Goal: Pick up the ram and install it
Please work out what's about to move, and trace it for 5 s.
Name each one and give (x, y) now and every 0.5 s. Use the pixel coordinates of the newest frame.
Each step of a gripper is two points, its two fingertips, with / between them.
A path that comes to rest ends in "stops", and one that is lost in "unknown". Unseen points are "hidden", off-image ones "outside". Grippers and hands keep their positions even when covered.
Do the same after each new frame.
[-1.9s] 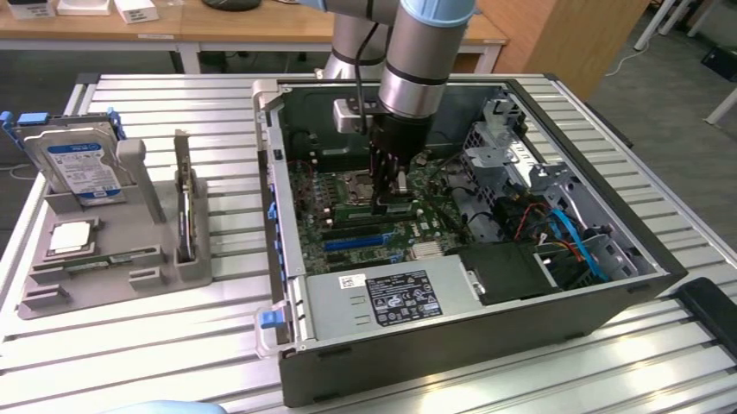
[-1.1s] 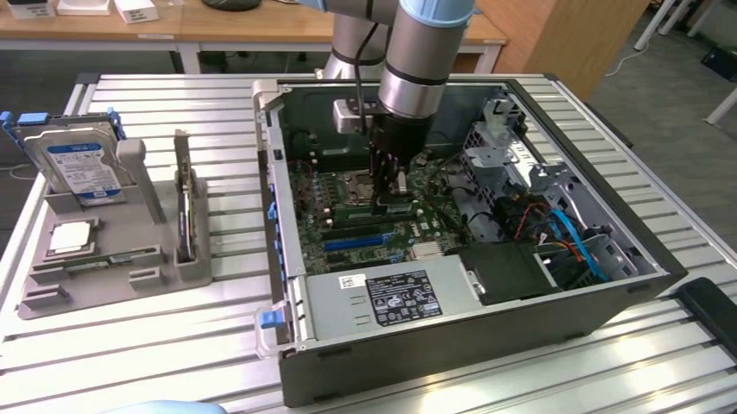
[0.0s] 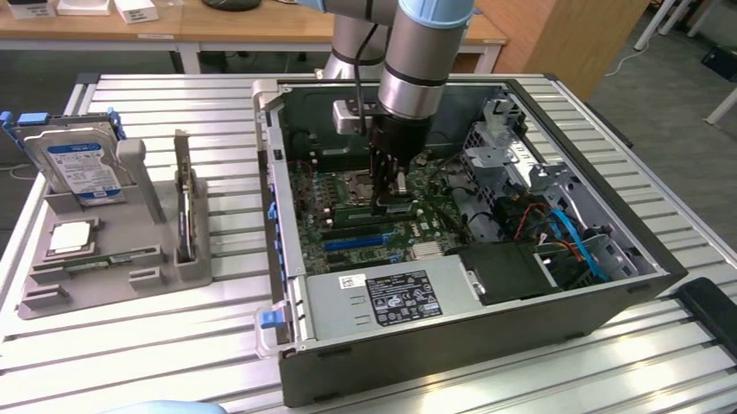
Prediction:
gripper: (377, 211)/(378, 212) (378, 211)/(378, 212) (378, 211)/(378, 213) (376, 206)/(380, 218) (375, 204)/(381, 219) (375, 203)/(381, 219) (375, 202)/(381, 217) (376, 197)/(382, 212) (377, 191)/(383, 206) (379, 186)/(385, 201) (380, 181)/(386, 196)

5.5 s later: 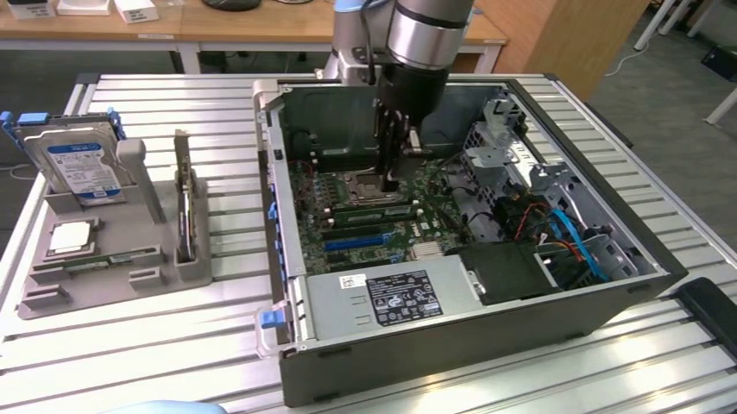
gripper: (381, 174)/(387, 190) (382, 169)/(388, 185) (382, 169)/(388, 184) (382, 168)/(388, 184) (383, 170)/(387, 182) (384, 174)/(386, 178) (385, 176)/(385, 176) (391, 175)/(391, 175) (400, 175)/(400, 175) (406, 174)/(406, 174) (413, 173)/(413, 173)

